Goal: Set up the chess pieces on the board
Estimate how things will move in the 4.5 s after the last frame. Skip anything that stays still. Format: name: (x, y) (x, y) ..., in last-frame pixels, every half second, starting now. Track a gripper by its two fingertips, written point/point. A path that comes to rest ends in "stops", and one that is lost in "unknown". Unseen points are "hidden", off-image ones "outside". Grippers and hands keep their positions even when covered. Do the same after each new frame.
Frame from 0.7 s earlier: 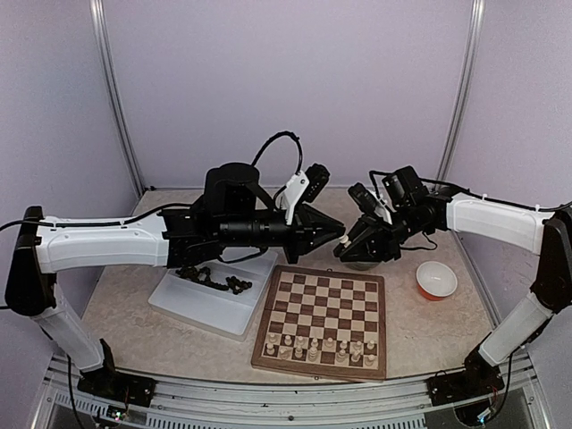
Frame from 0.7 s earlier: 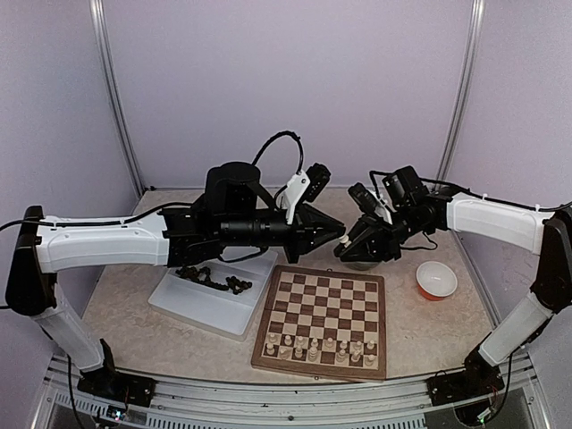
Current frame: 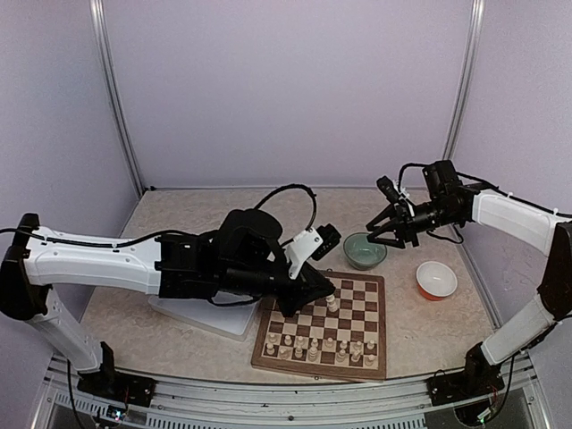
white chess piece: (332, 303) (330, 335) (328, 352) stops
robot's left gripper: (331, 287)/(332, 290) (333, 333)/(334, 334) (333, 340)/(334, 342) (334, 344)/(335, 345) (332, 342)/(334, 346) (332, 343)/(336, 350) (323, 346)/(327, 353) (331, 345)/(334, 350) (331, 347)/(335, 353) (331, 344)/(337, 355)

